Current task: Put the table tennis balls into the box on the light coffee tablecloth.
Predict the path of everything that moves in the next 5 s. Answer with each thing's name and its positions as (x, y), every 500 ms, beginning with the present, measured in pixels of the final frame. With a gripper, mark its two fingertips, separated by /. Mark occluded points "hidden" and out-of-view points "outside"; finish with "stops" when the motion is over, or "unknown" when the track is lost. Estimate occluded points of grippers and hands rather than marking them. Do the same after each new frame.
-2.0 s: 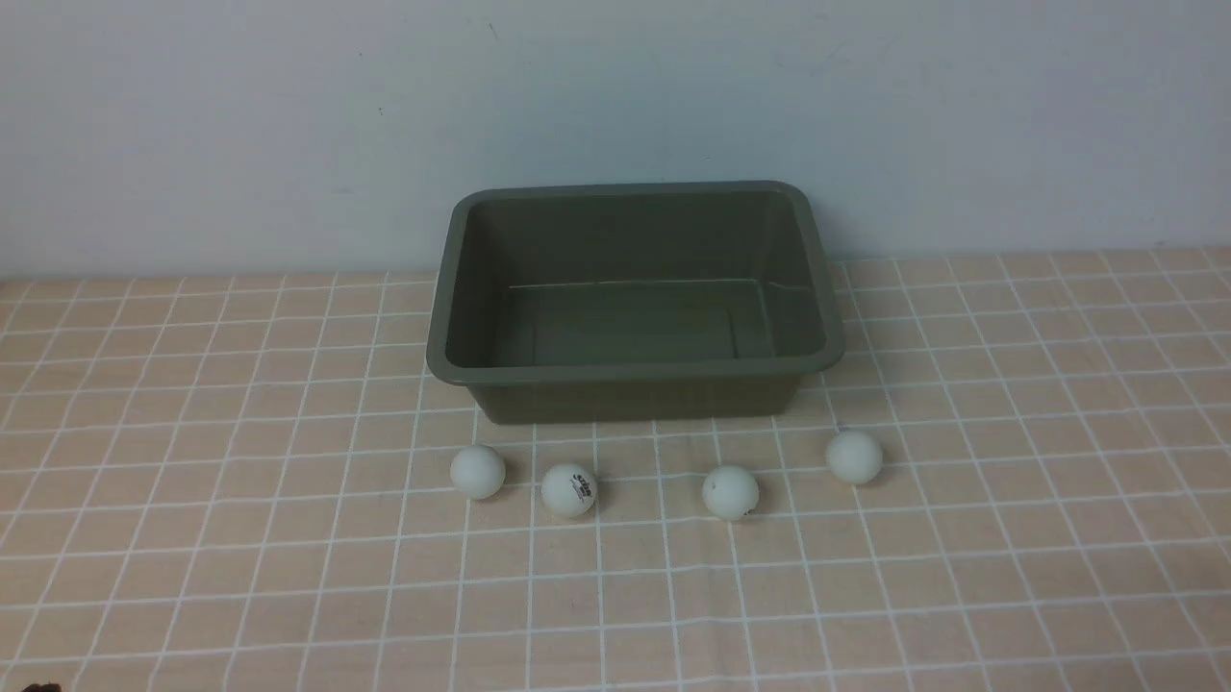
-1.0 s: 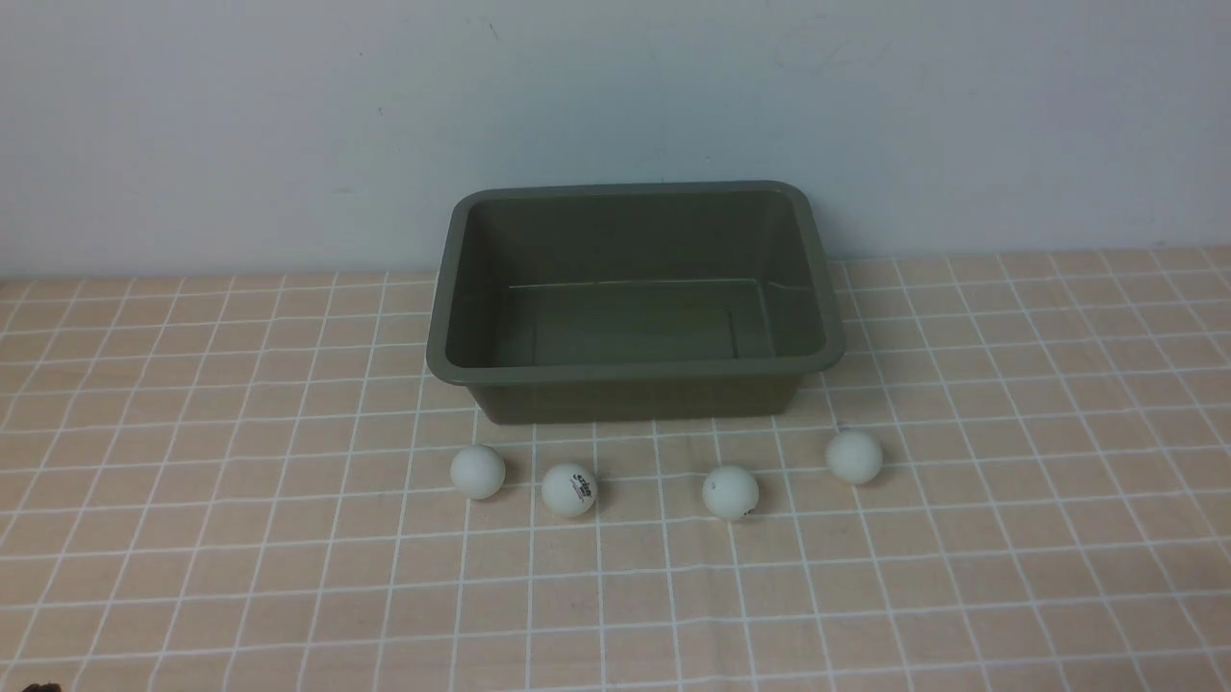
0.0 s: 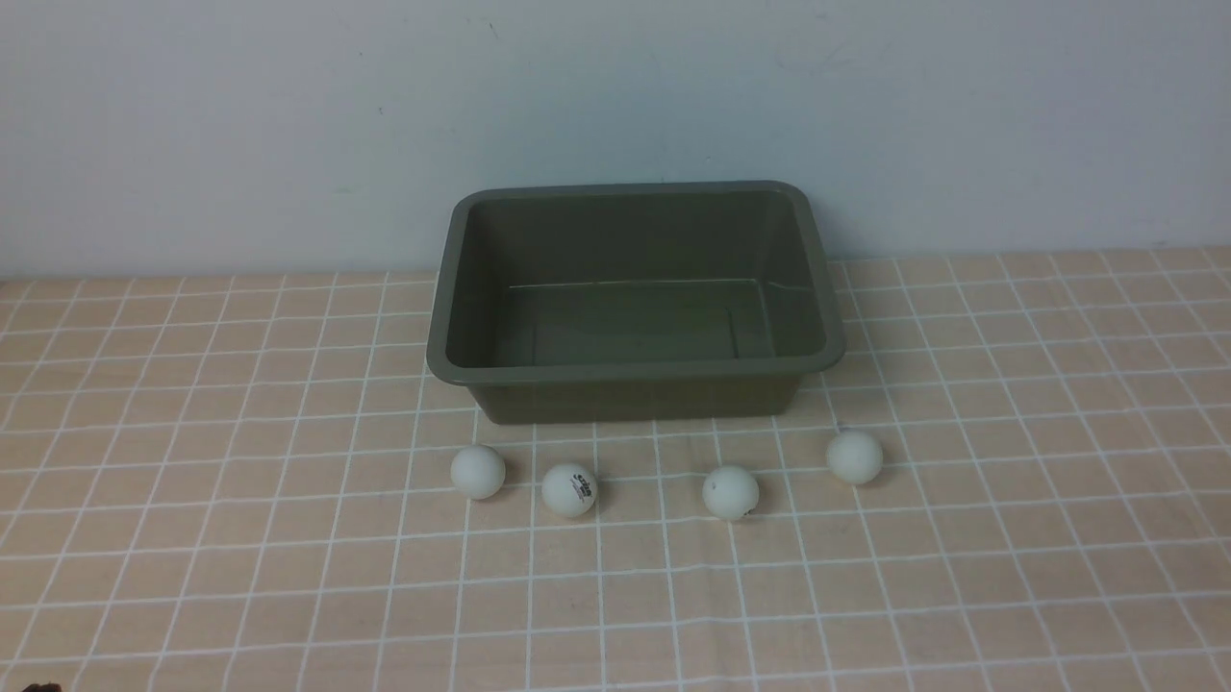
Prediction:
robot's left gripper: outside outside outside outside (101, 670)/(101, 670) (103, 649)/(103, 649) (66, 602)/(66, 602) (87, 518)/(87, 518) (62, 493)/(62, 493) (31, 523)/(114, 541) (55, 525)/(142, 540)
robot's right gripper: outside outside outside outside outside outside outside outside outside outside (1123, 650)/(1147, 620)

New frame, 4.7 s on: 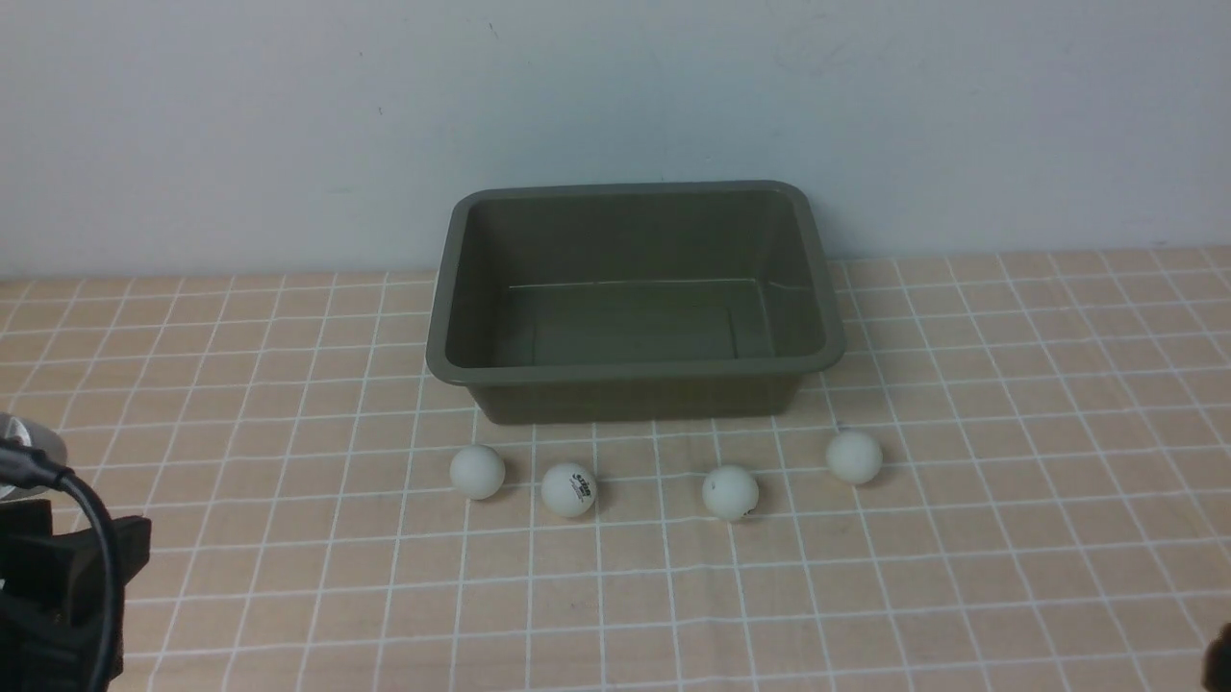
white table tennis ball: (854, 456) (854, 456) (854, 456) (854, 456) (854, 456) (854, 456) hidden hidden (771, 235) (737, 265) (715, 317)
robot's left gripper: (47, 522)/(135, 538) (64, 524)/(150, 538) (71, 523)/(156, 536) (71, 523)/(156, 536) (72, 525)/(157, 537) (75, 532)/(159, 544) (75, 532)/(159, 544) (81, 549)/(165, 561) (81, 550)/(165, 562) (83, 550)/(166, 563) (74, 522)/(159, 533)
robot's right gripper: outside (1077, 631)/(1117, 586) (992, 459)/(1034, 428) (910, 428)/(947, 410) (847, 430)/(893, 404) (848, 481)/(894, 455) (826, 477)/(870, 457) (854, 406)/(894, 385) (755, 251)/(792, 238) (715, 256)/(762, 241) (786, 88)/(847, 60)

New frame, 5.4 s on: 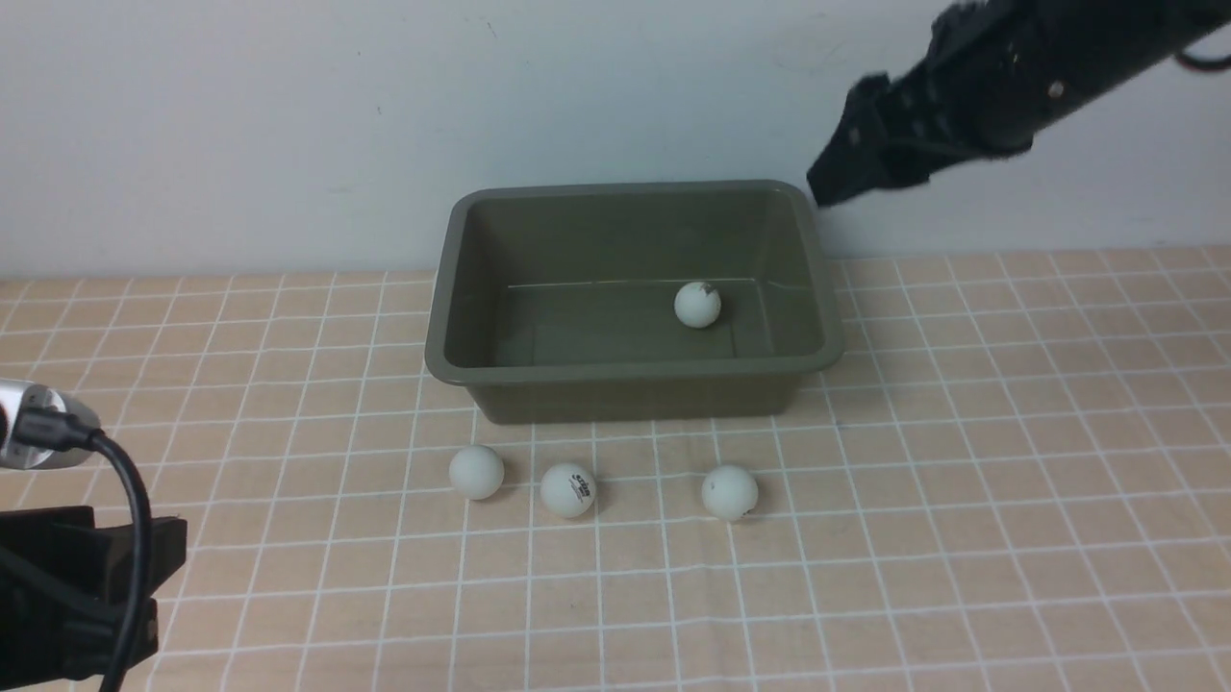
white table tennis ball: (696, 304) (661, 306) (632, 308) (628, 313) (624, 317) stops
white table tennis ball: (731, 492) (731, 492) (731, 492) hidden hidden hidden hidden hidden (696, 320) (651, 294) (620, 277)
robot's left gripper: (93, 528)/(175, 539) (116, 532)/(195, 542) (116, 529)/(194, 542) (116, 529)/(194, 542) (116, 529)/(195, 542) (116, 529)/(195, 542) (123, 528)/(201, 540) (123, 527)/(201, 540) (123, 527)/(201, 540) (131, 526)/(208, 537) (206, 451)/(272, 470)
robot's right gripper: (819, 187)/(885, 173) (734, 405)/(794, 375) (735, 472)/(795, 433) (702, 490)/(758, 454) (696, 508)/(750, 474) (714, 438)/(757, 408) (724, 275)/(769, 256) (720, 264)/(777, 238) (866, 117)/(931, 80) outside outside

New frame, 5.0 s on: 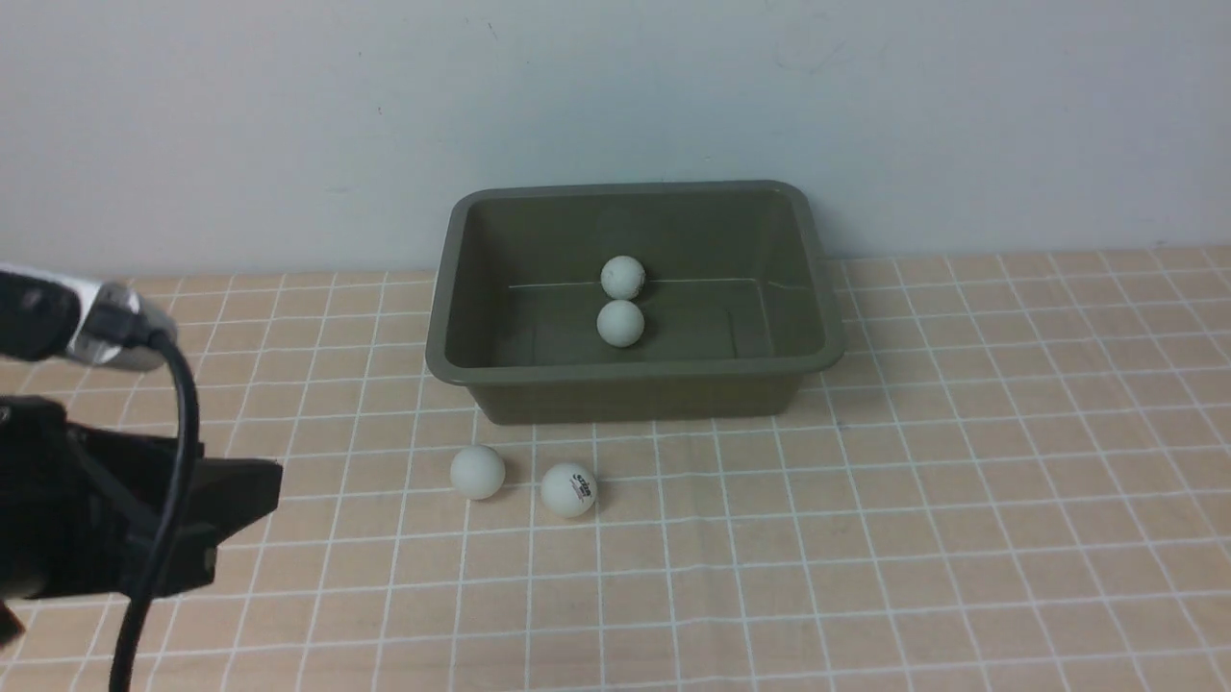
white table tennis ball: (619, 323) (619, 328) (619, 332) (619, 338) (618, 344) (619, 352) (619, 357) (618, 361) (642, 356) (675, 350) (706, 340)
white table tennis ball: (621, 277) (603, 282) (584, 288) (590, 288) (598, 287) stops
white table tennis ball: (477, 473) (477, 473) (477, 473) (477, 473) (477, 473) (477, 473) (496, 420) (533, 321) (535, 291) (524, 286) (516, 283)
robot's left gripper: (199, 458)/(267, 478) (281, 400)/(318, 404) (393, 442)/(434, 451) (450, 442)/(496, 456) (444, 420)/(499, 438) (451, 443)/(505, 459) (462, 457)/(504, 469) (505, 344)/(545, 358) (536, 249)/(587, 272) (503, 157)/(549, 164) (499, 315)/(539, 324)

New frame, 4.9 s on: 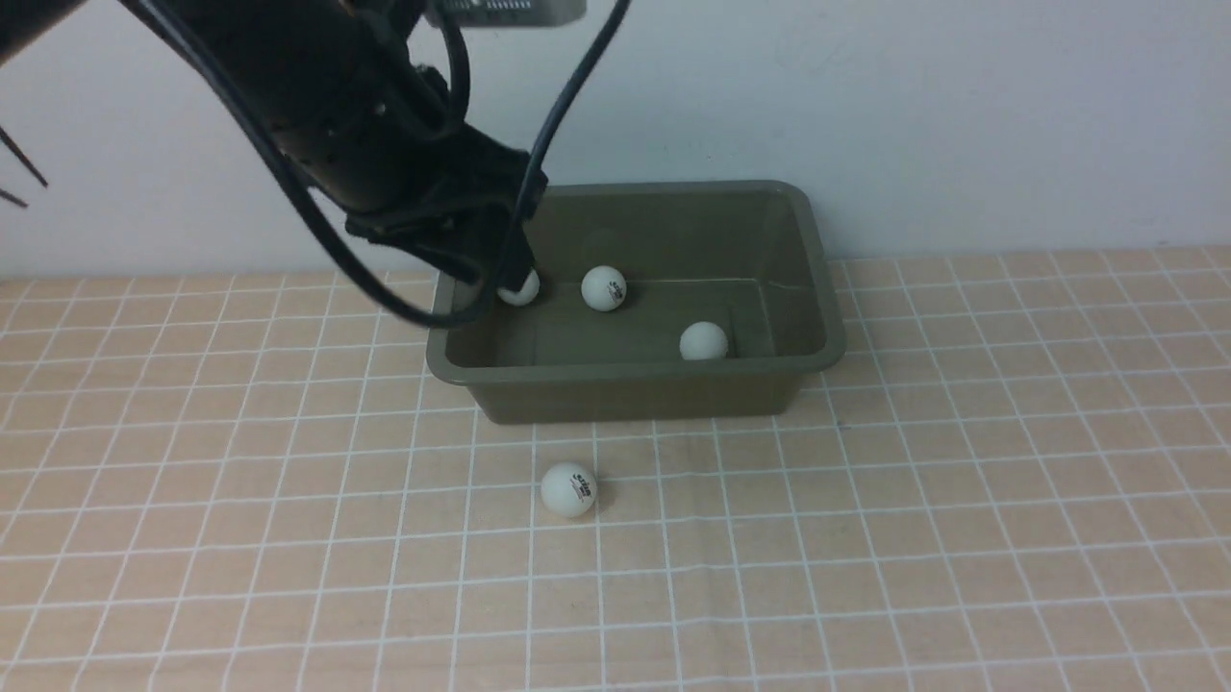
white table tennis ball: (704, 344) (716, 317) (710, 309) (691, 330) (668, 350) (645, 357) (628, 350) (622, 345) (631, 346) stops
white table tennis ball: (569, 488) (569, 488) (569, 488) (567, 491) (599, 415) (634, 309) (587, 340) (561, 354) (567, 349) (579, 358) (586, 364)
robot's left gripper: (484, 259)/(524, 265) (510, 448)/(548, 472) (546, 437)/(609, 471) (552, 474)/(608, 505) (570, 446)/(610, 472) (577, 242)/(616, 265) (488, 199)/(545, 242) outside/(520, 6) outside/(541, 4) outside/(568, 2) outside

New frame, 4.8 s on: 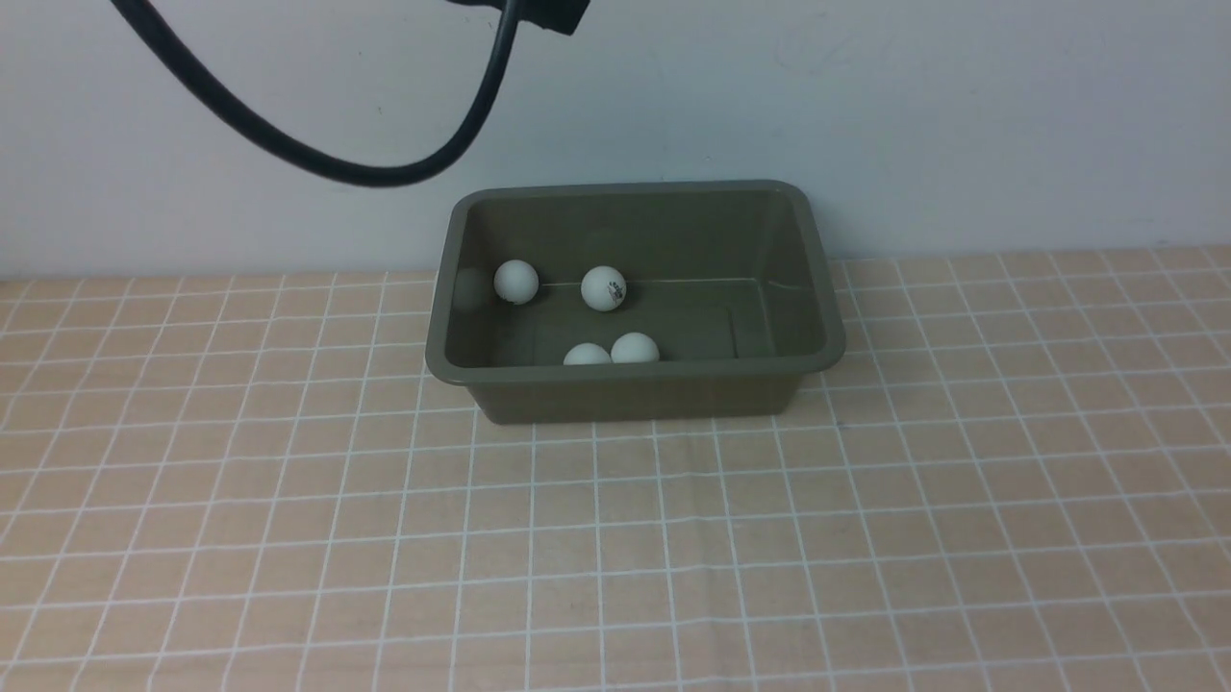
robot's left gripper: outside outside outside outside outside outside outside outside/(10, 353) outside outside/(18, 653) outside

